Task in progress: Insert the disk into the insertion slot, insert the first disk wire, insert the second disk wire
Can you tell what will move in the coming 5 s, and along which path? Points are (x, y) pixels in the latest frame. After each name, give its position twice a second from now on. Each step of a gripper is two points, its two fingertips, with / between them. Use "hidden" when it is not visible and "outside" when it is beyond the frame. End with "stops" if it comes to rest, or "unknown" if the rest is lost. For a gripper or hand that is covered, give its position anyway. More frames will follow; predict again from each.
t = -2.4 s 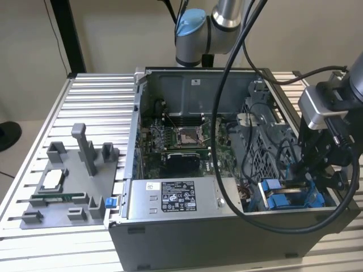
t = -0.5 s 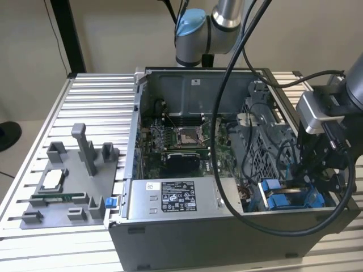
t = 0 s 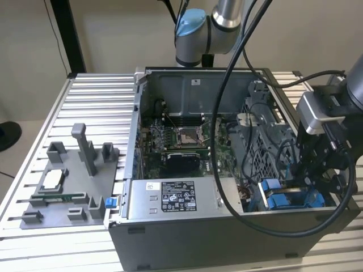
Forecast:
black two-finger gripper: (290, 170)/(294, 181) (291, 167)/(296, 178) (300, 159)/(306, 171) (303, 155)/(308, 167) (303, 154)/(309, 165) (307, 153)/(313, 165) (311, 153)/(317, 164) (313, 152)/(318, 164) (312, 153)/(318, 164) stops

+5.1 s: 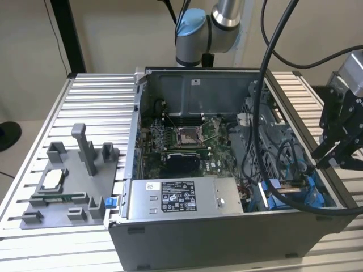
black two-finger gripper: (312, 156)/(318, 167) (310, 157)/(316, 169) (309, 158)/(315, 170) (308, 158)/(316, 172) (308, 159)/(316, 173) (307, 159)/(316, 173) (306, 159)/(315, 173) (306, 159)/(314, 173) (305, 161)/(312, 172) (305, 162)/(310, 171) (305, 163)/(308, 170)

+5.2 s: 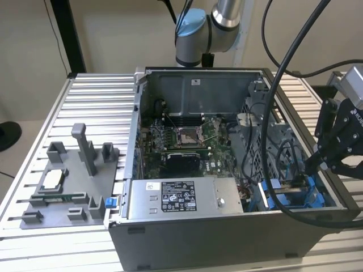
blue disk data cable connector: (307, 168) (307, 168) (307, 168) (307, 168) (307, 168) (307, 168) (307, 168) (307, 168) (307, 166) (307, 163) (305, 161)
black two-finger gripper: (305, 164)/(308, 169) (305, 164)/(308, 169) (305, 164)/(308, 170) (305, 163)/(308, 170) (305, 163)/(309, 170) (305, 162)/(309, 171) (305, 163)/(308, 169) (305, 163)/(308, 169) (305, 160)/(308, 167) (305, 157)/(308, 164) (303, 156)/(307, 162)

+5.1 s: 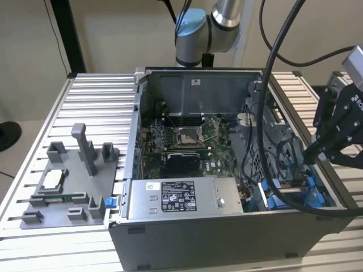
blue disk data cable connector: (305, 160) (299, 161) (294, 161) (289, 162) (286, 162) (282, 162) (282, 162) (282, 163) (282, 165) (282, 167) (282, 168)
black two-finger gripper: (303, 155)/(306, 162) (297, 156)/(300, 162) (291, 156)/(295, 162) (286, 156)/(290, 163) (283, 156)/(287, 163) (280, 156)/(284, 163) (280, 156)/(283, 163) (280, 156)/(283, 163) (280, 159)/(283, 166) (281, 161)/(283, 168) (281, 162)/(284, 169)

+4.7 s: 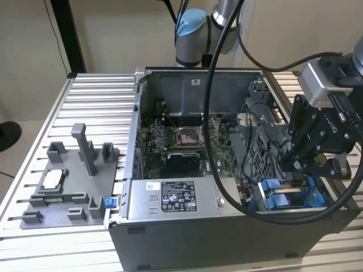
blue disk data cable connector: (282, 168) (282, 168) (282, 168) (283, 169) (283, 170) (283, 170) (283, 171) (284, 172) (285, 173) stops
black two-finger gripper: (281, 162)/(284, 169) (281, 162)/(284, 169) (281, 163)/(284, 169) (281, 163)/(284, 170) (281, 164)/(284, 171) (281, 165)/(284, 171) (281, 165)/(284, 172) (282, 166)/(285, 173) (283, 167)/(286, 174) stops

